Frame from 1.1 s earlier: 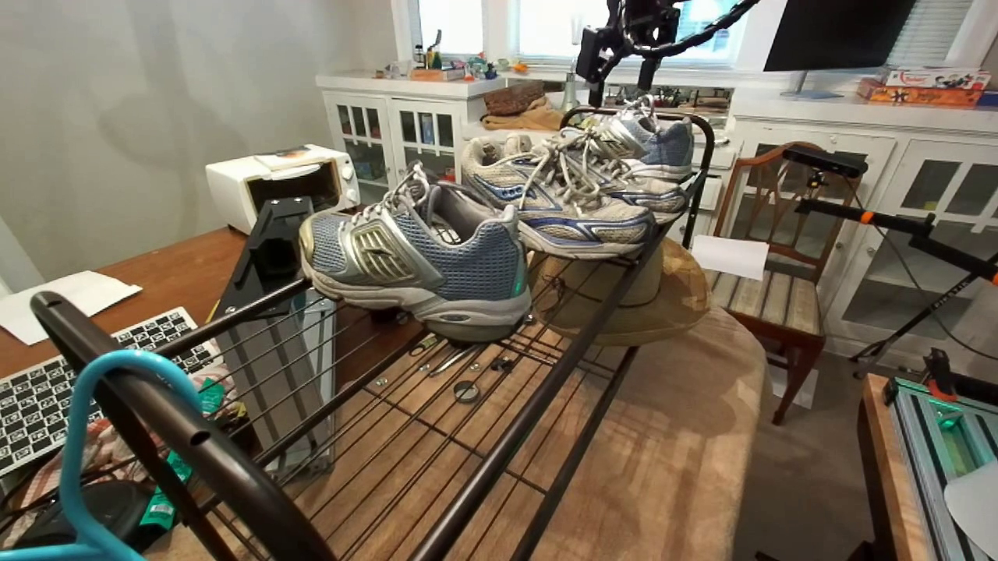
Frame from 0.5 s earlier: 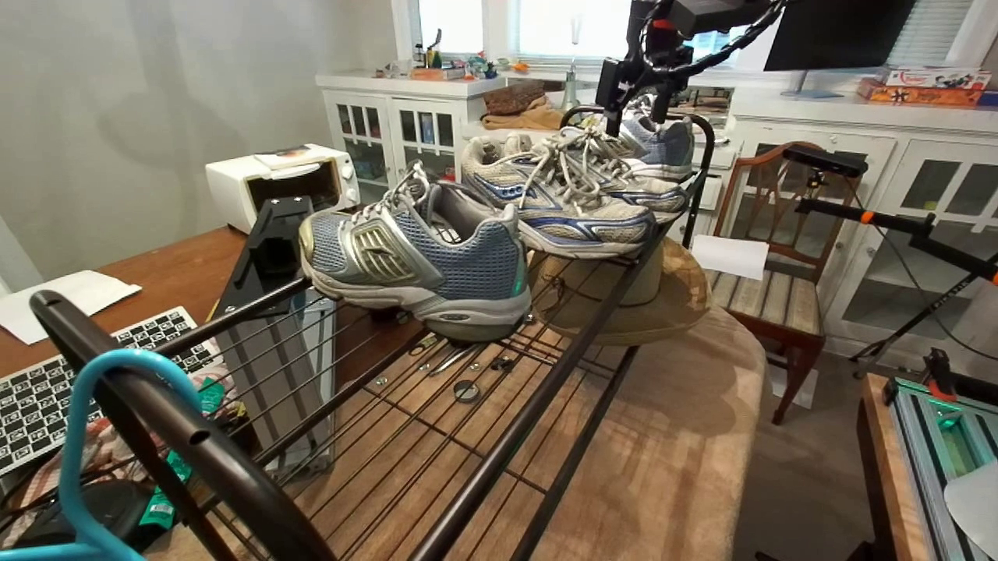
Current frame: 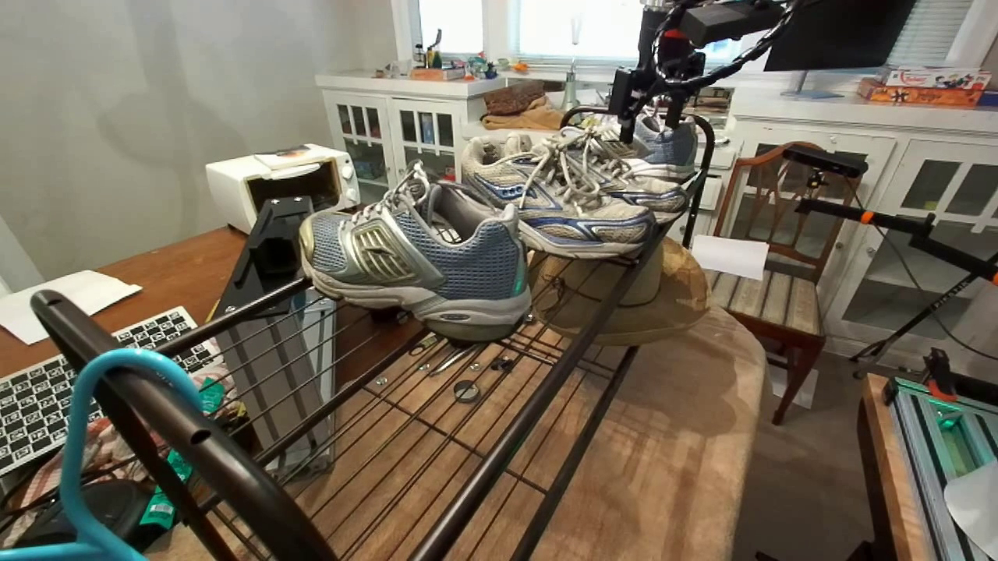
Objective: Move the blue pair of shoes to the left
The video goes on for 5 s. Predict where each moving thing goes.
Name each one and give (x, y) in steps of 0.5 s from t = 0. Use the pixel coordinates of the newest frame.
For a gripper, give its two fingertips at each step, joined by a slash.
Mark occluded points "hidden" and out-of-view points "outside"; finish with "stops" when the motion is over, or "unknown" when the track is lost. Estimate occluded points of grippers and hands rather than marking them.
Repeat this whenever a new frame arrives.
blue and silver sneaker: (635, 148) (636, 148) (636, 149) (636, 152) (630, 146) (620, 133) (610, 98) (582, 87) (555, 76) (522, 76) (480, 103)
gripper: (669, 127)/(628, 142) (668, 121)/(628, 136) (667, 137)/(632, 154) (651, 155)/(635, 164) (632, 145)/(628, 147) (622, 131)/(619, 133) (616, 90)/(613, 92) (595, 68)/(591, 70) (568, 62)/(564, 66) (543, 70)/(540, 74) (502, 99)/(499, 103)

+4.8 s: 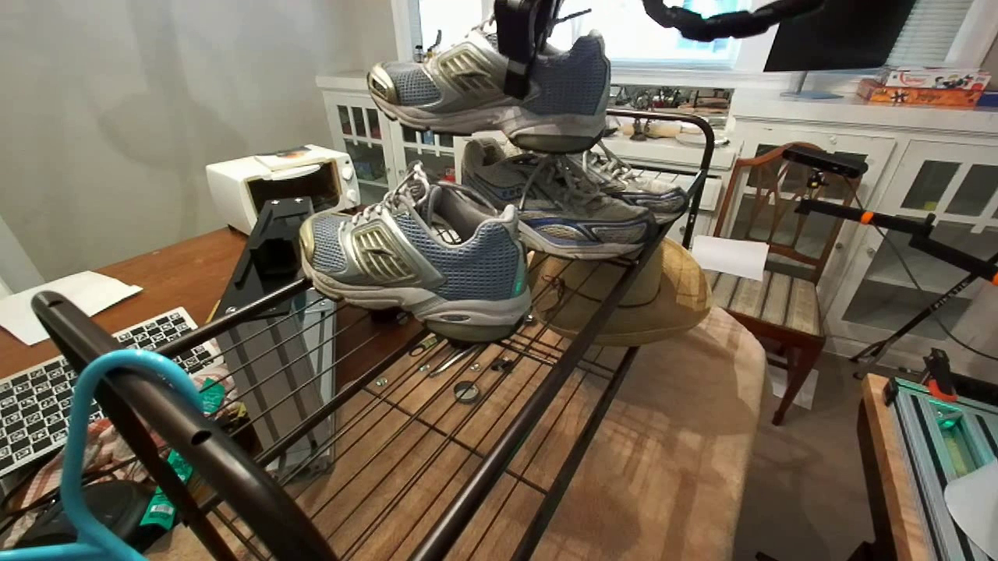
blue and silver sneaker: (497, 90) (469, 123) (467, 153) (476, 173) (487, 189) (495, 202) (499, 207) (499, 207) (499, 207) (500, 213) (501, 227)
gripper: (519, 87)/(515, 91) (488, 117)/(485, 121) (486, 148)/(483, 153) (489, 171)/(486, 176) (493, 185)/(490, 190) (501, 205)/(498, 210) (504, 210)/(501, 216) (518, 198)/(502, 231) (526, 181)/(502, 228) (527, 165)/(501, 209) (540, 102)/(509, 135)

